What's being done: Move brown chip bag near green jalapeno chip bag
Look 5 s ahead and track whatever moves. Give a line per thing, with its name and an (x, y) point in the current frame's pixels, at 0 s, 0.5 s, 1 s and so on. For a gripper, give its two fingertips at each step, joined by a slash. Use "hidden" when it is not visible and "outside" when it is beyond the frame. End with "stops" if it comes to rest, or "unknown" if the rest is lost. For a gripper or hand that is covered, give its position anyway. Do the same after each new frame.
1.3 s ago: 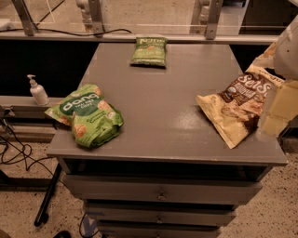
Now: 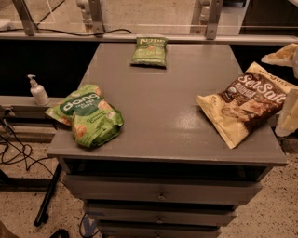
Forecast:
brown chip bag: (245, 103) (245, 103) (245, 103) (245, 103) (245, 103) (245, 103) (242, 100) (240, 93) (235, 81) (232, 70) (228, 64)
robot gripper: (263, 59)/(280, 133) (263, 61)/(282, 129) (263, 62)/(283, 129) (254, 62)/(275, 126) (245, 61)/(268, 123) (241, 74)/(264, 125) (243, 90)/(257, 119) (245, 89)/(251, 105) (241, 77)/(244, 86) (238, 64)/(240, 73) (234, 56)/(235, 66)

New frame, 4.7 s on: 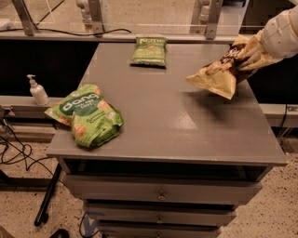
brown chip bag: (230, 66) (226, 60) (218, 49) (213, 41) (210, 41) (206, 43) (201, 46) (199, 46) stops
robot gripper: (237, 59)/(238, 68) (231, 53)/(232, 62) (221, 44)/(223, 51) (214, 38)/(217, 44) (209, 37)/(211, 44) (202, 38)/(204, 45) (196, 40)/(198, 46) (192, 39)/(194, 46) (190, 39)/(191, 46) (193, 24)/(195, 59) (202, 14)/(204, 65)

